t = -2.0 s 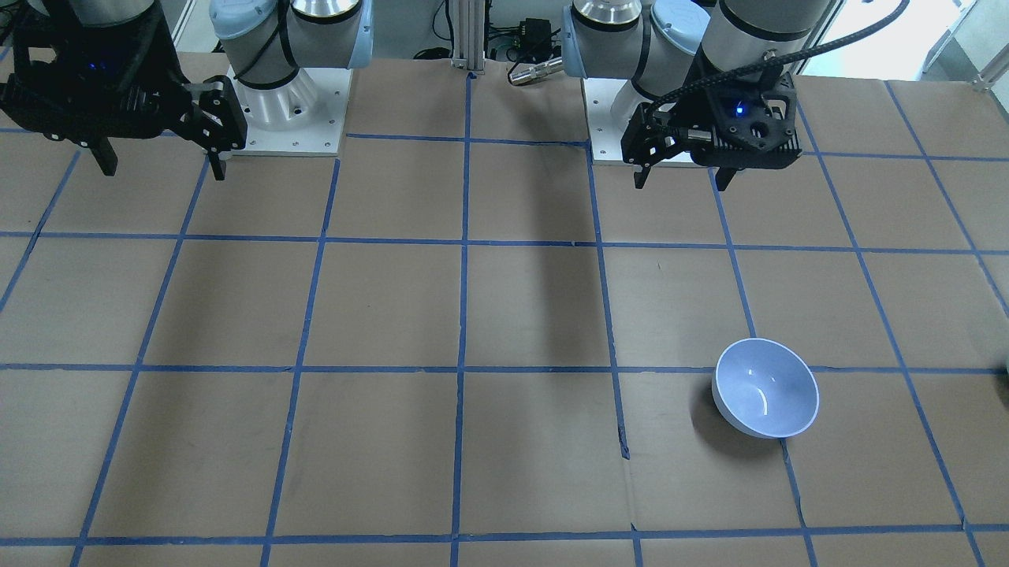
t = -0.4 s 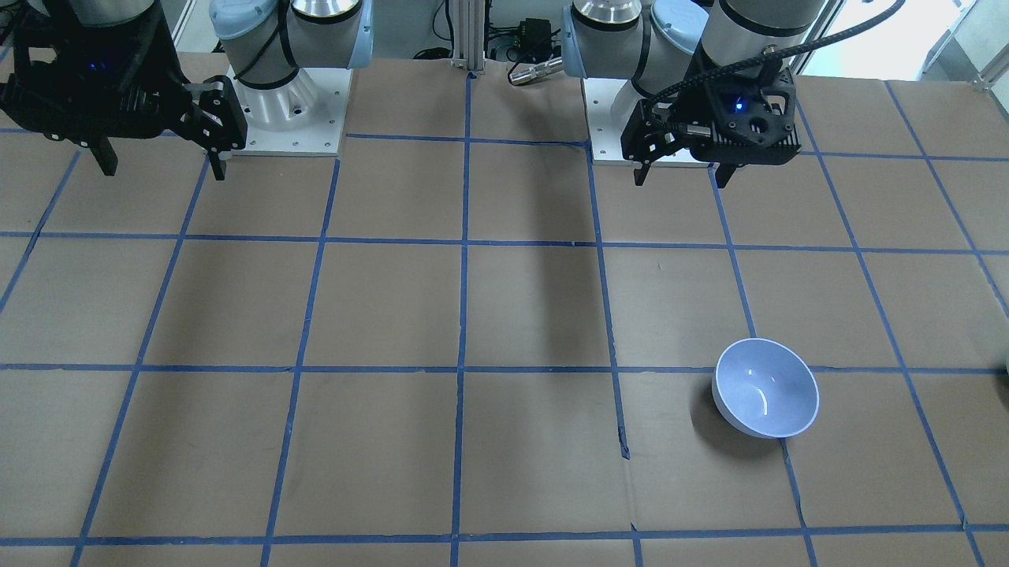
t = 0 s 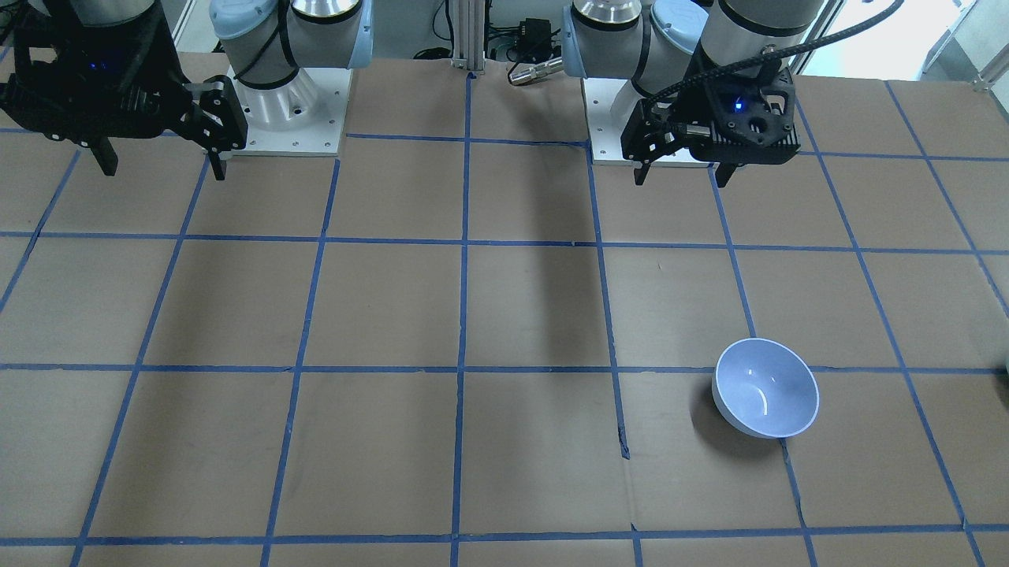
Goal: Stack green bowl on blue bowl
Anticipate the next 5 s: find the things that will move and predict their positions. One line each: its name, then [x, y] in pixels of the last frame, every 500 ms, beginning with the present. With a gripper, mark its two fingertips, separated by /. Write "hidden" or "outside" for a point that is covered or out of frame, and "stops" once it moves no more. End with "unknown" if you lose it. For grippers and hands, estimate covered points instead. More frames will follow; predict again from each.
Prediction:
robot's left gripper: [713, 183]/[639, 181] [716, 186]/[642, 182] [790, 202]/[714, 189] [907, 216]/[832, 188] [1000, 213]/[931, 176] outside/[983, 197] outside outside outside outside outside

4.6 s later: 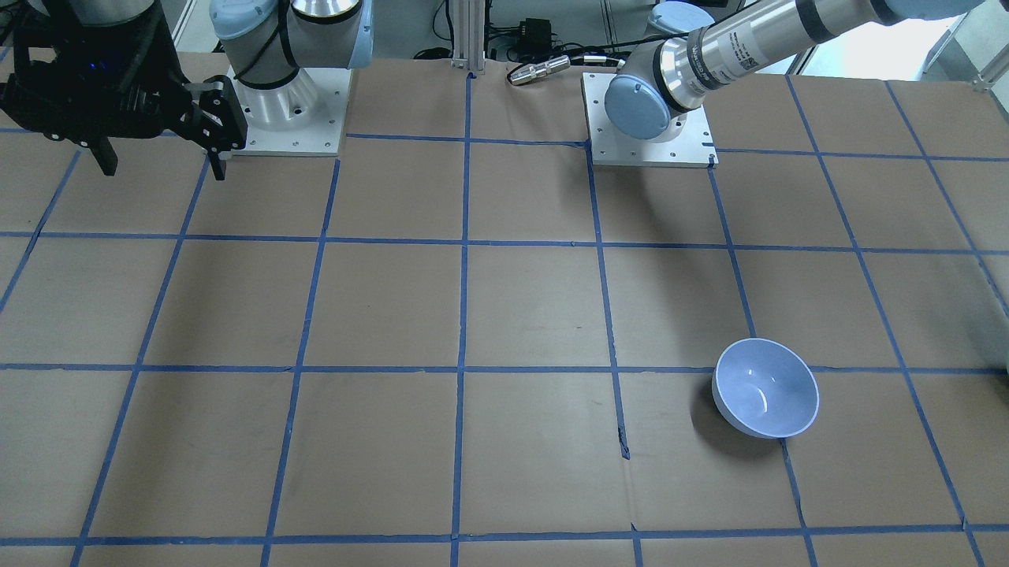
robot's left gripper: outside outside outside/[1007, 305] outside/[1006, 307] outside outside outside outside outside outside [935, 351]/[933, 348]

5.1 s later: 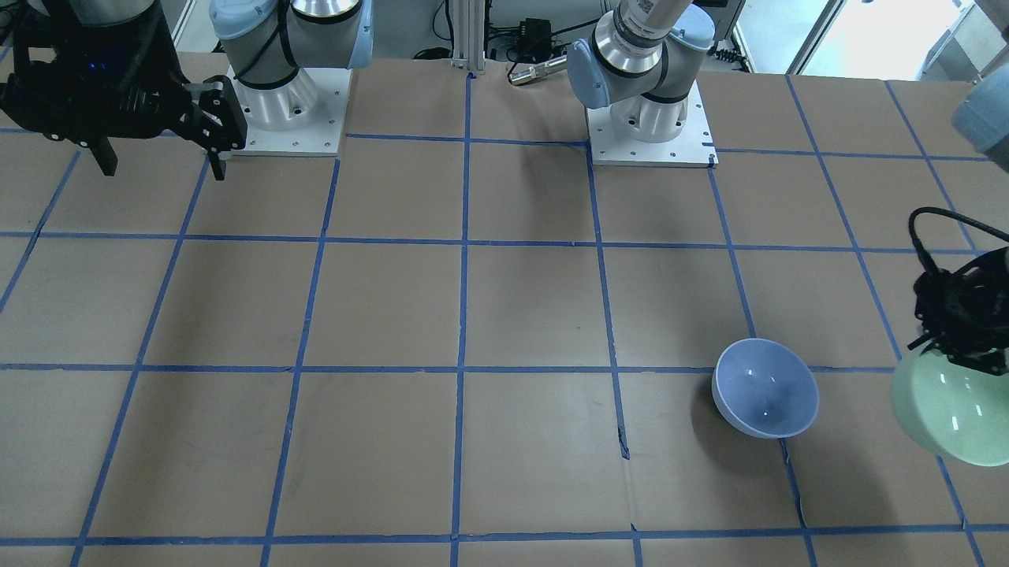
green bowl: [957, 405] [899, 393] [841, 381] [791, 374] [771, 386] stops
robot's left gripper: [922, 352]/[919, 348] [811, 346]/[809, 343] [768, 329]/[766, 326] [752, 331]/[750, 328] [752, 337]/[742, 326] [765, 342]/[715, 300] [777, 289]/[706, 265] [754, 223]/[680, 212] [714, 198]/[640, 188] [709, 191]/[634, 182] [709, 190]/[635, 180]

